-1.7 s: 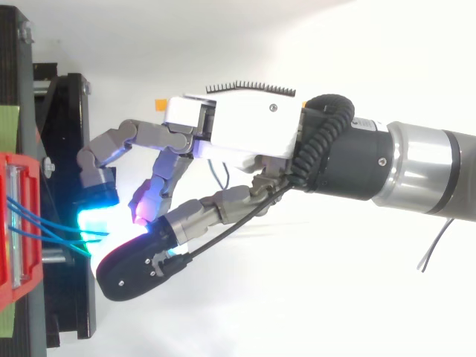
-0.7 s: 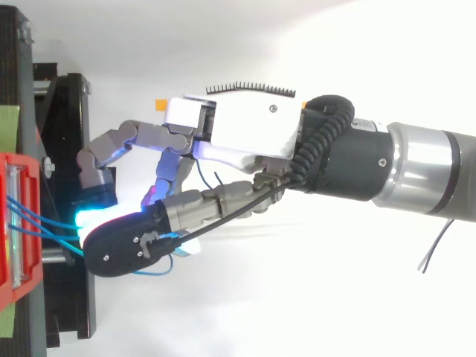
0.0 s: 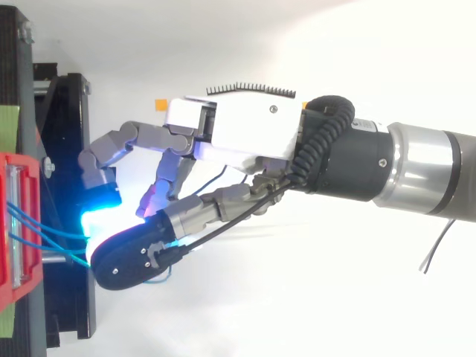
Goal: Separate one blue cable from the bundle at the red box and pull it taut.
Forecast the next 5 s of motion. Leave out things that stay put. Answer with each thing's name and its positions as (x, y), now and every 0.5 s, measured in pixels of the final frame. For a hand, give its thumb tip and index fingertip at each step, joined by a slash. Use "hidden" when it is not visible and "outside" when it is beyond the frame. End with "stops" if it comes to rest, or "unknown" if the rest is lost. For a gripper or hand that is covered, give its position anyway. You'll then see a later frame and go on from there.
blue cable: (125, 235) (124, 235) (124, 234) (128, 233) (123, 227) (119, 226) (121, 228) (129, 231) (126, 232) (123, 232) (127, 235)
blue cable: (121, 246) (122, 245) (122, 244) (124, 237) (120, 231) (119, 232) (122, 236) (129, 241) (126, 240) stops
blue cable: (107, 271) (108, 269) (108, 267) (109, 264) (109, 259) (108, 258) (108, 259) (109, 261) stops
five-fingered robot hand: (91, 268)/(108, 257) (96, 272)/(110, 258) (101, 277)/(111, 260) (106, 287)/(110, 258) (101, 278)/(111, 258) (96, 265)/(111, 259) (94, 260)/(111, 258) (94, 270)/(115, 257) (94, 263)/(111, 258) (93, 256)/(108, 259) (98, 268)/(108, 261)

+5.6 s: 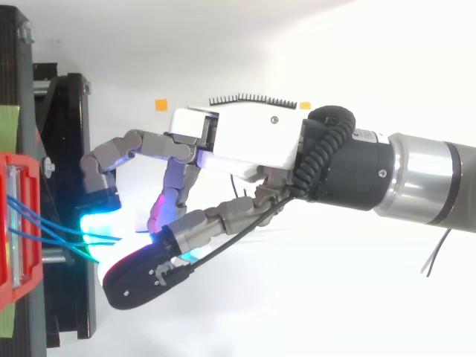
blue cable: (132, 239) (131, 240) (122, 236) (123, 236) (121, 235) (126, 235) (129, 238) (130, 250) (134, 273) (131, 259) (130, 251)
blue cable: (129, 242) (129, 243) (119, 241) (119, 241) (118, 241) (125, 243) (129, 246) (129, 255) (129, 273) (128, 262) (129, 253)
blue cable: (109, 266) (109, 269) (107, 268) (108, 268) (107, 268) (108, 270) (108, 274) (109, 277) (113, 277) (111, 276) (108, 275)
five-fingered robot hand: (105, 289)/(108, 263) (109, 294)/(109, 266) (99, 277)/(106, 266) (101, 283)/(109, 266) (97, 271)/(110, 265) (94, 268)/(114, 263) (97, 276)/(118, 262) (110, 292)/(120, 262) (137, 322)/(124, 264) (130, 319)/(118, 266) (113, 300)/(109, 270)

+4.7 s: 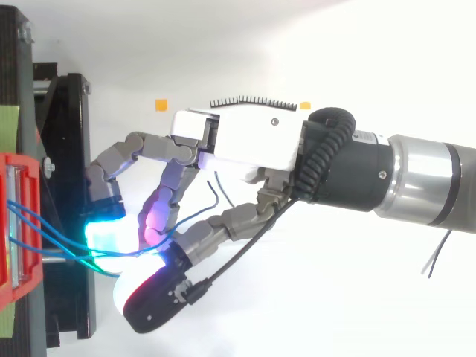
blue cable: (129, 254) (130, 250) (128, 255) (128, 261) (120, 246) (115, 244) (116, 242) (121, 246) (122, 244) (124, 242) (127, 244)
blue cable: (129, 254) (129, 253) (128, 257) (132, 260) (123, 253) (118, 251) (118, 248) (126, 254) (124, 254) (123, 262) (127, 282)
five-fingered robot hand: (124, 315)/(113, 268) (105, 290)/(107, 271) (109, 301)/(106, 274) (125, 322)/(109, 275) (104, 297)/(101, 276) (97, 283)/(100, 274) (95, 282)/(101, 274) (108, 302)/(110, 276) (99, 287)/(108, 276) (96, 284)/(107, 276) (112, 307)/(112, 276)

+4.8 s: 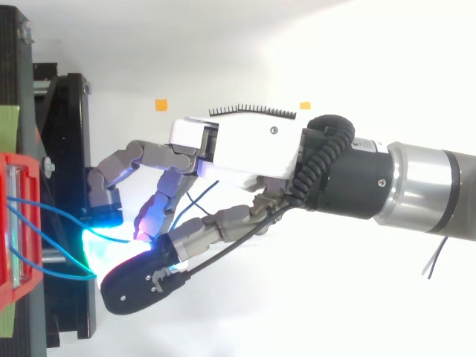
blue cable: (125, 241) (129, 248) (126, 249) (127, 249) (128, 250) (126, 251) (123, 250) stops
blue cable: (124, 272) (130, 297) (126, 277) (125, 275) (124, 279) (123, 278) (122, 279) (121, 282) (127, 293) (131, 302) (134, 306)
five-fingered robot hand: (101, 294)/(109, 277) (128, 327)/(116, 275) (109, 306)/(107, 275) (107, 301)/(104, 275) (113, 308)/(105, 275) (120, 314)/(107, 277) (122, 316)/(107, 277) (114, 312)/(102, 278) (105, 306)/(99, 278) (111, 313)/(102, 279) (104, 300)/(100, 279)

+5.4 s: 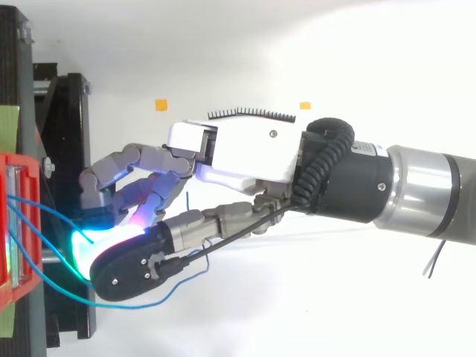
blue cable: (117, 251) (117, 255) (119, 255) (120, 251) (124, 254) (134, 260) (161, 234) (182, 214) (176, 208) (165, 208) (168, 216)
blue cable: (136, 307) (135, 307) (136, 307) (136, 306) (136, 306) (136, 311) (129, 318) (128, 314) stops
blue cable: (99, 288) (98, 289) (98, 288) (97, 285) (98, 286) (101, 292) (115, 256) (123, 252) (119, 250) (119, 239) (120, 249)
five-fingered robot hand: (91, 280)/(97, 277) (94, 290)/(96, 280) (90, 283)/(94, 280) (82, 268)/(91, 277) (83, 273)/(93, 279) (86, 278)/(98, 281) (137, 257)/(152, 262) (172, 236)/(187, 246) (167, 231)/(180, 248) (158, 230)/(168, 252) (163, 229)/(173, 253)

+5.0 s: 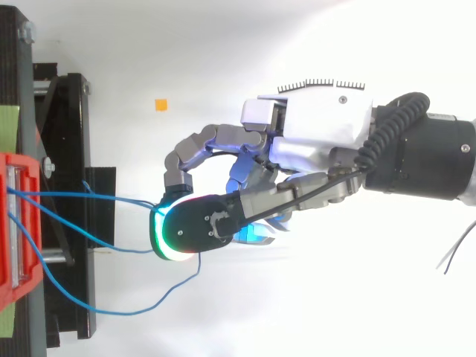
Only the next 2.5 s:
robot's hand: (240, 247) (258, 232) (260, 210) stops

